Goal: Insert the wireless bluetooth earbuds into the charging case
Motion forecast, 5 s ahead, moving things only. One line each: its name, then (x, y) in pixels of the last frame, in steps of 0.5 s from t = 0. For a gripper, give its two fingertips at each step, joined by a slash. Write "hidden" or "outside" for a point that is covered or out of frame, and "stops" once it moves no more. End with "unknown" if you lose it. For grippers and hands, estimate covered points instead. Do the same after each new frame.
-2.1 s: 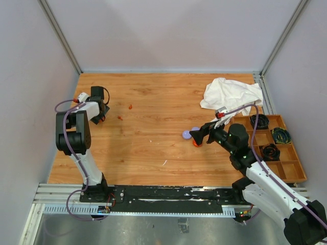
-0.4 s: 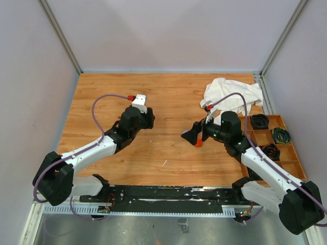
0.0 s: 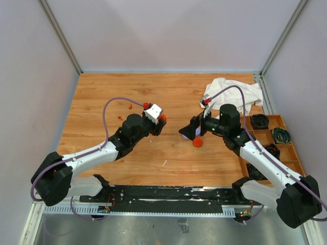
orange charging case: (162, 118) (173, 124) (174, 125) (174, 125) (175, 125) (175, 126) (178, 129) stops
robot's left gripper: (159, 115)/(166, 121) (171, 120)/(176, 130) (174, 121)/(178, 131) (174, 120)/(179, 130) (173, 119)/(178, 129) (168, 116)/(177, 132) (165, 116)/(176, 133) (167, 117)/(176, 135) (166, 113)/(176, 129) (163, 110)/(174, 125) (138, 105)/(154, 107)
robot's right gripper: (179, 130)/(190, 121) (176, 130)/(184, 123) (176, 128)/(180, 123) (175, 128)/(177, 124) (173, 127)/(175, 125) (177, 129)/(178, 126) (179, 133)/(180, 130) stops

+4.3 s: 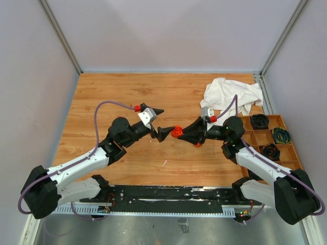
orange earbud: hidden hidden hidden hidden hidden hidden hidden hidden (160, 113) (172, 121) (176, 125)
robot's left gripper: (164, 111)/(175, 126) (146, 103)/(162, 110) (123, 112)/(138, 107) (117, 117)/(124, 113) (116, 119)/(121, 116) (118, 118)/(120, 116) (127, 121)/(129, 120) (143, 111)/(145, 111) (160, 113)/(162, 114) (172, 120)/(174, 122) (177, 124)/(179, 126)

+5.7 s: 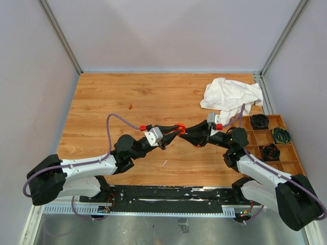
robot's left gripper: (180, 127)/(182, 129) (181, 126)/(182, 129) (181, 126)/(183, 129) (181, 126)/(184, 132) (173, 116)/(183, 128) (149, 103)/(163, 106) (129, 108)/(140, 106) (127, 103)/(135, 102) (131, 105)/(135, 104) (134, 110)/(137, 110) (130, 114)/(134, 113)

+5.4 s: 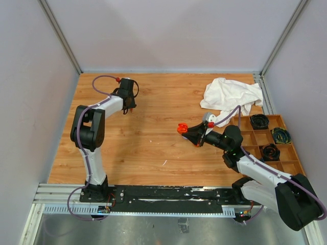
orange earbud: (131, 110) hidden hidden hidden hidden hidden (141, 131) (141, 131) (141, 131) hidden hidden
robot's left gripper: (128, 106)/(132, 105) (128, 108)/(132, 108) (128, 109)/(132, 108) (129, 110)/(132, 110) (135, 120)/(138, 120) (142, 128)/(144, 128) (140, 129)/(144, 129) (141, 129)/(144, 129) (142, 128)/(145, 129) (156, 119)/(158, 119) (165, 114)/(167, 115)

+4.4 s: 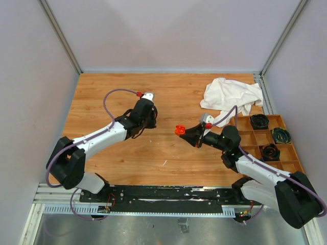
robot's left gripper: (153, 121)/(156, 121) (162, 115)/(165, 115) (172, 120)/(175, 121) (175, 120)/(177, 121) (177, 121)/(179, 122) (176, 121)/(178, 122) (177, 122)/(179, 124) (177, 123)/(179, 125) (177, 124)/(180, 127) (176, 124)/(180, 127) (172, 124)/(178, 128)

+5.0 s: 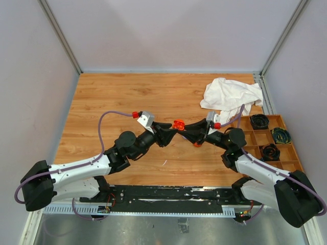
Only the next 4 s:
orange charging case: (178, 126) (178, 127) (177, 128) (176, 131) (176, 132) (176, 133) (180, 136) (184, 140) (186, 143)
robot's left gripper: (172, 124)/(178, 129) (168, 124)/(175, 127) (161, 117)/(171, 125) (170, 127)/(177, 134) (173, 126)/(177, 133) (163, 122)/(171, 128) (129, 115)/(146, 116) (114, 114)/(133, 115) (105, 112)/(124, 111)
robot's right gripper: (178, 131)/(180, 127) (179, 131)/(180, 127) (178, 133)/(179, 129) (175, 135)/(176, 132) (173, 138)/(174, 134) (176, 136)/(177, 134) (184, 146)/(186, 145) (185, 145)/(189, 144) (187, 140)/(199, 135)

